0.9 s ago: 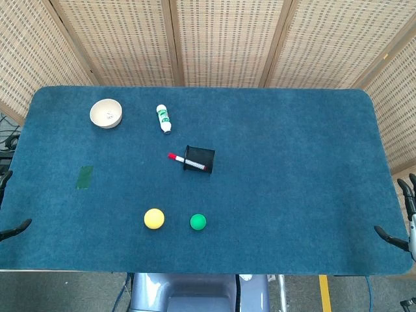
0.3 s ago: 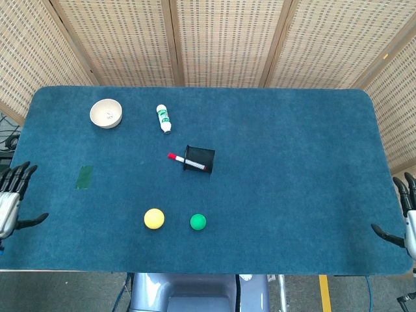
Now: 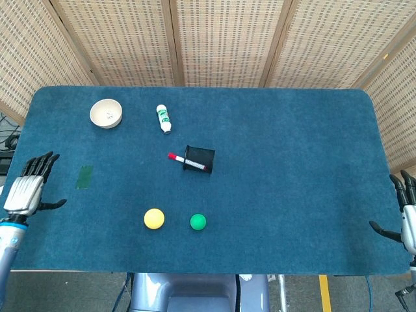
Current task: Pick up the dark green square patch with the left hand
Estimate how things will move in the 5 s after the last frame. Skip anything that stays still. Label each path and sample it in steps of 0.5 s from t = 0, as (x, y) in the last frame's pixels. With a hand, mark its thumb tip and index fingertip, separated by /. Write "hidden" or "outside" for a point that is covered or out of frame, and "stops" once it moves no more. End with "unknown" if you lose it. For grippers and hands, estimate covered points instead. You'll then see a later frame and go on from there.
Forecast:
left robot hand: (66, 200)/(59, 155) (76, 191)/(75, 172) (79, 193)/(77, 176) (80, 192)/(77, 175) (81, 190)/(79, 174) (81, 189)/(80, 173) (81, 182)/(81, 169) (77, 177)/(79, 165) (78, 187)/(80, 177) (78, 188)/(79, 181) (79, 188)/(80, 185)

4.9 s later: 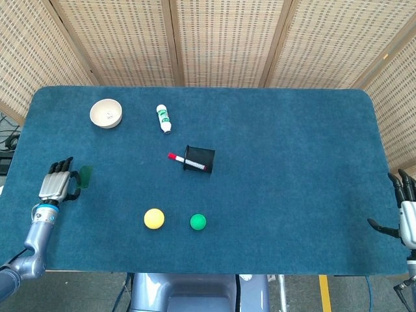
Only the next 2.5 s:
dark green square patch: (84, 177) (84, 177) (84, 177) (84, 175) (81, 158) (87, 154)
left robot hand: (79, 188)/(80, 185) (79, 187)/(80, 185) (79, 186)/(80, 185) (78, 182)/(79, 180) (76, 155)/(76, 154) (73, 147)/(66, 116)

